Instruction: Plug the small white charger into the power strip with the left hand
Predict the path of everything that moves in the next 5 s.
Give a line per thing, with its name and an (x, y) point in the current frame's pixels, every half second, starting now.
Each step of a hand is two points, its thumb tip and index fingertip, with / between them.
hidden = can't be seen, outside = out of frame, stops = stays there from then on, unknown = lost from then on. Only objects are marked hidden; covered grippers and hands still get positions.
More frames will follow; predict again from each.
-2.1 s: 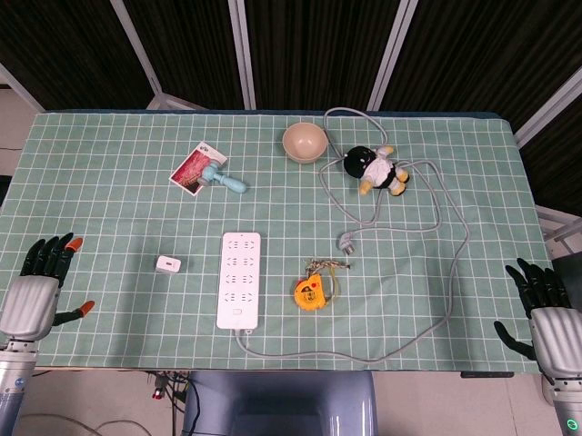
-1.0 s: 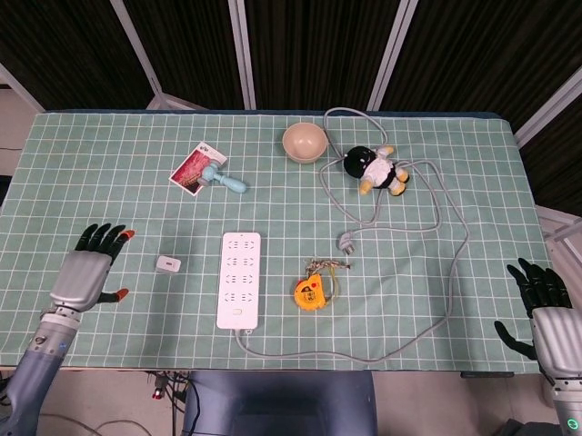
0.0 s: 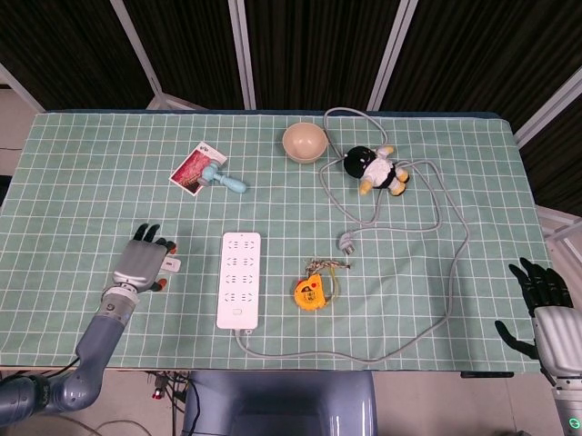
small white charger: (168, 264) (167, 267) (180, 258) (217, 250) (232, 250) (236, 253) (236, 255) (235, 256) (233, 256) (231, 258) (227, 259)
left robot hand: (166, 281)/(175, 251) (167, 275)/(173, 258) (180, 267)/(183, 249) (219, 259)/(221, 241) (234, 258)/(236, 241) (239, 261)/(240, 244) (239, 263)/(240, 246) (238, 264)/(239, 247) (235, 264)/(236, 247) (232, 266)/(233, 249) (225, 278)/(225, 244)

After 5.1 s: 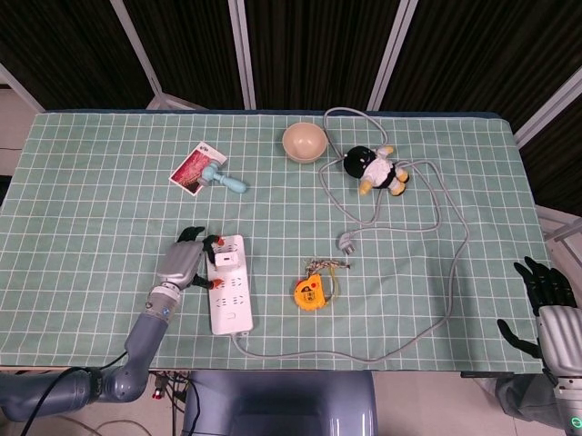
left robot hand: (223, 282)/(223, 243) (234, 266)/(233, 238) (248, 254)/(242, 252) (260, 263)/(237, 267) (260, 268)/(236, 268) (252, 263)/(228, 264) (247, 263)/(222, 264) (248, 263)/(223, 264) (246, 262)/(222, 264) (240, 251)/(223, 254) (180, 266)/(169, 226)

